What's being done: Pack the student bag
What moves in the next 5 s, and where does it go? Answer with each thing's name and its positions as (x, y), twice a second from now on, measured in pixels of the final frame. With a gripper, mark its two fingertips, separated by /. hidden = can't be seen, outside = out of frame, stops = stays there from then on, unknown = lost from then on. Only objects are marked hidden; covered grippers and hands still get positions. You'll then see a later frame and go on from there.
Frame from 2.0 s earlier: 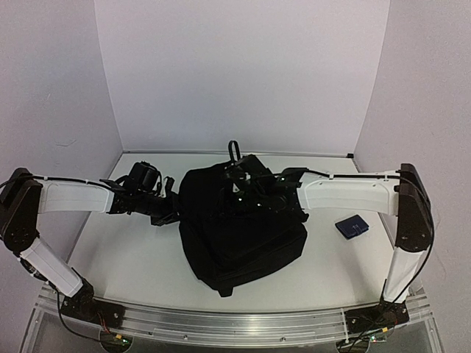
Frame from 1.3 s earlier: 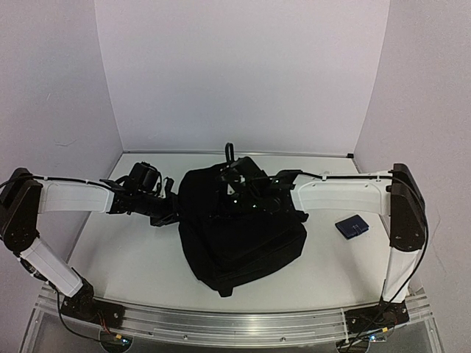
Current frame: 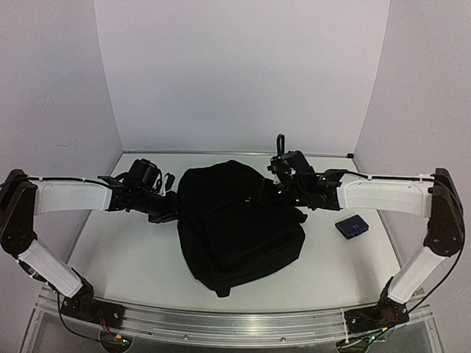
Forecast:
black backpack: (237, 227) (237, 227) (237, 227) (237, 227) (233, 229) (231, 233) stops
robot's left gripper: (184, 214)/(185, 214) (189, 192)/(207, 195) (223, 202)/(236, 209) (225, 199)/(226, 199) (220, 201)/(220, 201) (227, 214)/(227, 214) (216, 217)/(218, 216) (214, 218)/(214, 217) (213, 218)/(214, 218) (212, 218)/(213, 218) (217, 222)/(219, 221)
robot's right gripper: (252, 205)/(252, 205) (258, 200)/(258, 200) (258, 199)/(258, 199) (264, 199)/(264, 199) (266, 192)/(266, 192) (243, 181)/(243, 181) (240, 171)/(257, 175) (223, 207)/(249, 208) (223, 222)/(244, 223) (239, 213)/(242, 214) (242, 201)/(242, 201)

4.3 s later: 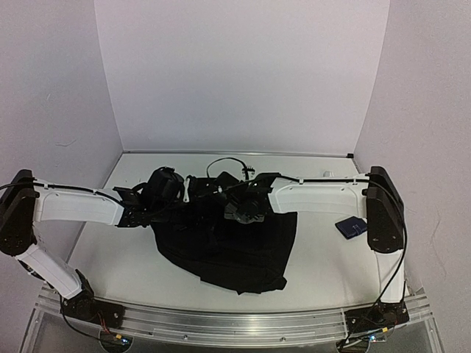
light blue slim case: (328, 182) hidden hidden hidden (328, 182) (328, 182) hidden (323, 153) (270, 183) (218, 214) (217, 213)
robot's left gripper: (213, 218)/(213, 218) (215, 221)/(215, 221) (212, 220)/(226, 216) (188, 201)/(211, 193) (182, 201)/(205, 191) (177, 199)/(200, 188) (175, 200)/(198, 189) (182, 199)/(204, 191) (204, 193)/(217, 190) (216, 207)/(222, 203) (218, 215)/(220, 212)
robot's right gripper: (233, 215)/(246, 216) (240, 200)/(240, 200) (235, 201)/(245, 202) (278, 159)/(305, 170) (315, 184)/(337, 192) (314, 185)/(332, 190) (320, 189)/(327, 190) (315, 161)/(321, 163) (259, 191)/(262, 192) (235, 229)/(236, 230) (234, 229)/(234, 230)

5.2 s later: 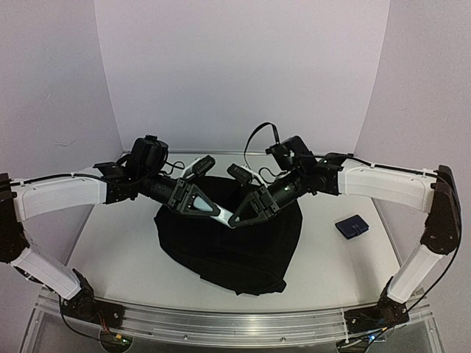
light blue slim case: (216, 213) (202, 199) (187, 187) (188, 195) (196, 199) (211, 207) (221, 217) (225, 223) hidden hidden (233, 224)
robot's left gripper: (219, 215)/(220, 213) (208, 213)/(212, 211) (184, 189)/(190, 186) (183, 200)/(189, 198) (192, 202)/(197, 200) (209, 204)/(213, 201) (239, 222)/(243, 220) (223, 213)/(238, 211) (215, 223)/(223, 223) (233, 227)/(236, 226) (243, 224)/(247, 224)
robot's right gripper: (235, 229)/(234, 230) (228, 217)/(237, 219) (226, 200)/(252, 200) (227, 214)/(251, 211) (235, 217)/(246, 216) (240, 209)/(240, 209) stops

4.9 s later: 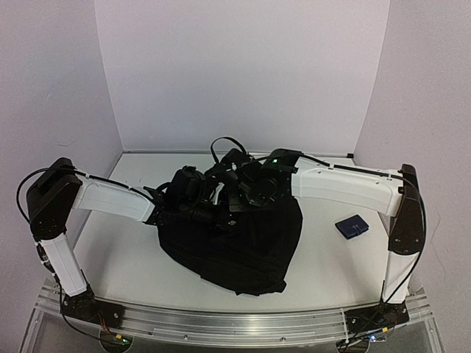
navy blue wallet: (352, 227) (352, 227) (352, 227) (352, 227) (352, 227) (352, 226) (351, 226) (349, 223) (347, 200) (310, 168) (262, 155)
robot's left gripper: (244, 225)/(247, 224) (212, 207)/(225, 206) (170, 200)/(192, 193) (169, 203)/(191, 196) (168, 207)/(190, 200) (168, 207)/(190, 200) (169, 208)/(190, 200) (169, 208)/(191, 201) (174, 201)/(196, 193) (202, 185)/(218, 177) (227, 175)/(240, 168)
robot's right gripper: (240, 210)/(240, 210) (226, 201)/(243, 200) (271, 171)/(300, 179) (336, 211)/(353, 230) (345, 216)/(355, 234) (342, 225)/(347, 239) (342, 225)/(347, 237) (343, 231)/(344, 235) (342, 214)/(342, 214) (319, 168)/(319, 168) (266, 175)/(266, 175)

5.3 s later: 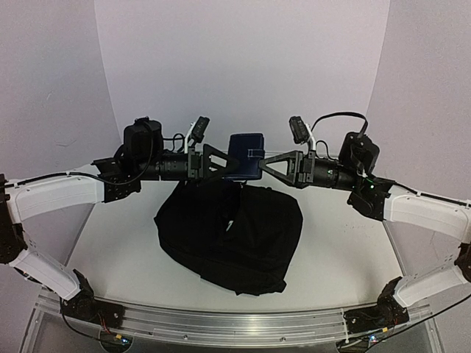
navy blue wallet: (244, 157) (239, 161) (223, 165) (191, 171) (179, 180) (184, 186) (203, 197) (220, 203) (225, 207) (231, 211) hidden
robot's left gripper: (230, 172)/(240, 164) (235, 165)/(238, 161) (228, 166)/(229, 165) (180, 171)/(182, 169) (176, 182)/(178, 180) (178, 184)/(179, 182) (205, 200)/(207, 198) (220, 201)/(221, 199) (225, 206)/(226, 204) (232, 214)/(234, 213) (242, 215)/(247, 212)
robot's right gripper: (260, 177)/(260, 177) (254, 183)/(254, 183) (253, 181)/(251, 185) (228, 193)/(251, 197) (235, 216)/(259, 215) (243, 217)/(243, 217) (242, 209)/(242, 209) stops

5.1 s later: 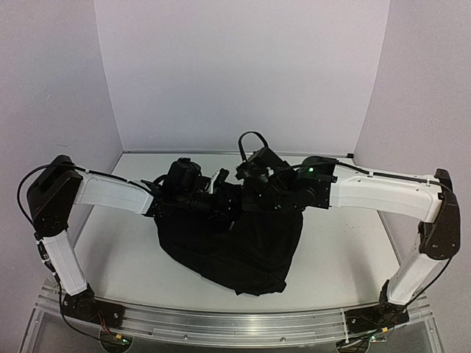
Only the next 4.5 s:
robot's left gripper: (238, 214)/(247, 210) (234, 214)/(241, 211) (218, 205)/(229, 202) (193, 208)/(211, 202) (192, 206)/(211, 200) (204, 204)/(224, 198) stops
robot's right gripper: (245, 208)/(245, 208) (246, 207)/(246, 207) (231, 211)/(231, 211) (222, 222)/(225, 222) (223, 179)/(243, 184) (241, 174)/(256, 180) (232, 185)/(244, 192) (231, 180)/(233, 182) (231, 183)/(234, 185) (230, 186)/(236, 189)

